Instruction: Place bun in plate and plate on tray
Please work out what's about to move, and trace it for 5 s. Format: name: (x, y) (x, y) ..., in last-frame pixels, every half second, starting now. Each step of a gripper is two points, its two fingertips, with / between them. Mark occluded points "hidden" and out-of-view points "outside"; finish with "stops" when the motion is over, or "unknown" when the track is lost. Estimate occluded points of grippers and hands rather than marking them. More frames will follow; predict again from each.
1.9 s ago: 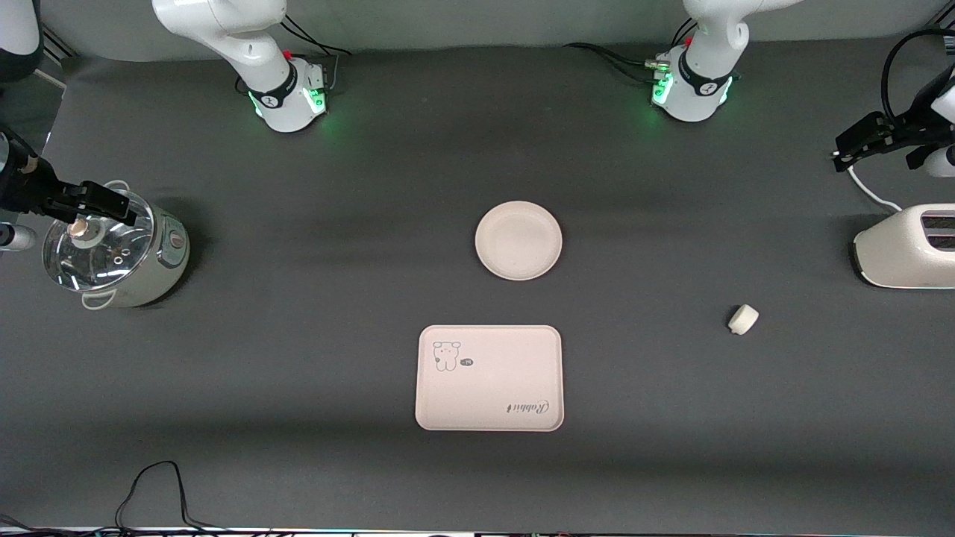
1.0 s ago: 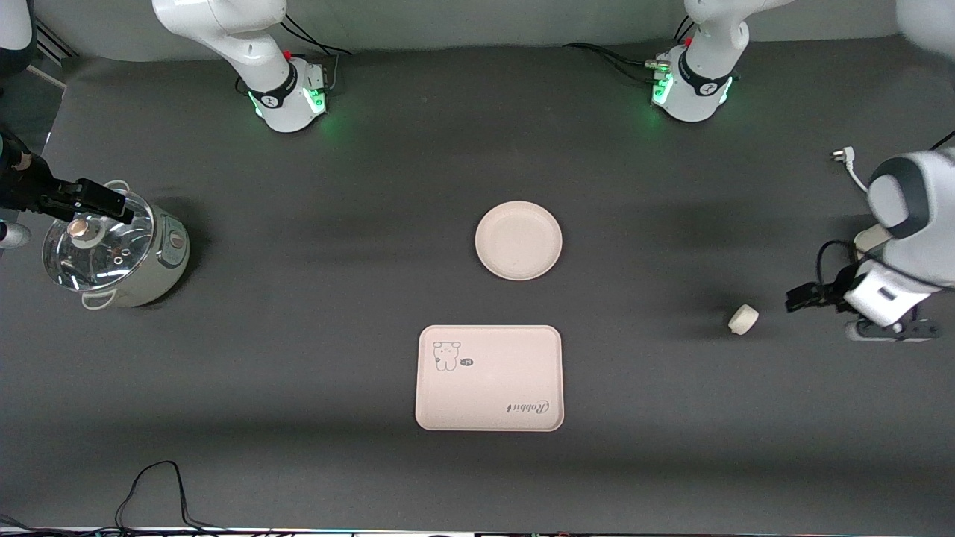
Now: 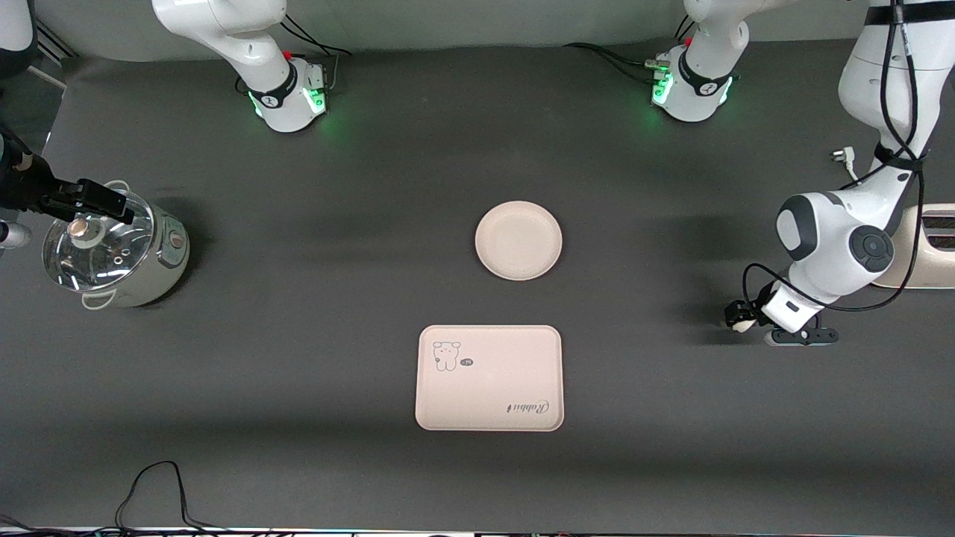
small white bun: (743, 319) hidden hidden hidden hidden (518, 249) stops
robot's left gripper: (729, 322)/(760, 322) (733, 308)/(739, 308) (573, 260)/(578, 259) (522, 244)/(526, 242) (505, 251)/(527, 242) (551, 264)/(591, 250) (711, 226)/(766, 219) (796, 194)/(857, 194) (787, 187)/(848, 187) (788, 181)/(848, 182) (787, 179)/(847, 179)
robot's right gripper: (76, 217)/(130, 219) (77, 217)/(130, 219) (77, 217)/(131, 219) (78, 217)/(131, 219) (78, 217)/(132, 219) (91, 212)/(145, 213) (243, 166)/(297, 166) (399, 142)/(450, 140) (440, 173)/(488, 169) (441, 215)/(480, 207) (442, 240)/(476, 233)

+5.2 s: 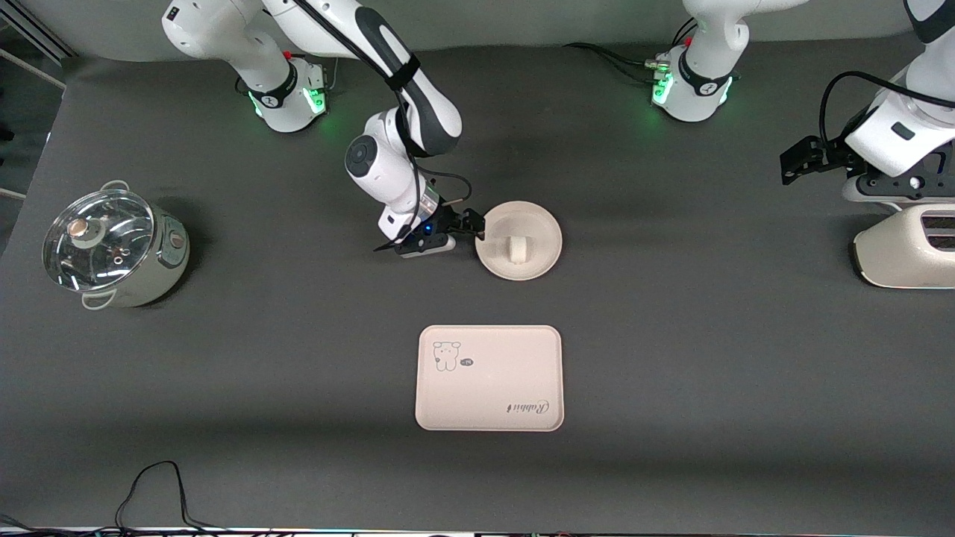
small white bun: (518, 249) (518, 249) (518, 249) (509, 253) (496, 258) (482, 262) (466, 275) (459, 324) (454, 374) (456, 378) (458, 381)
round white plate: (518, 240) (518, 240) (518, 240) (523, 242) (519, 244) (509, 245) (494, 256) (489, 306) (486, 356) (486, 361) (485, 366)
robot's left gripper: (787, 179)/(847, 179) (787, 179)/(848, 180) (789, 184)/(850, 185) (787, 185)/(848, 185) (787, 185)/(848, 185) (787, 185)/(847, 185) (788, 188)/(849, 188) (787, 189)/(848, 189) (790, 192)/(850, 191) (796, 194)/(855, 191) (797, 196)/(855, 192)
robot's right gripper: (447, 244)/(481, 238) (461, 245)/(493, 240) (469, 246)/(490, 243) (481, 246)/(482, 246) (483, 247)/(485, 247) (459, 256)/(461, 256) (446, 263)/(447, 262) (440, 317)/(442, 317) (434, 367)/(436, 366) (436, 372)/(438, 372) (433, 377)/(451, 376)

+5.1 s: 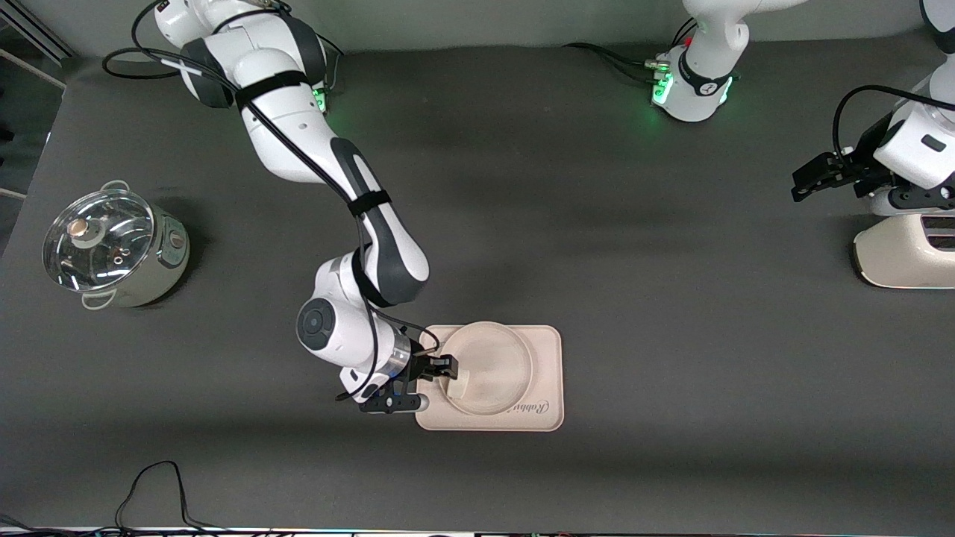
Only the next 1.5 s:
robot's right gripper: (432, 376)/(454, 375) (364, 331)/(408, 329) (208, 231)/(261, 229) (89, 218)/(145, 216)

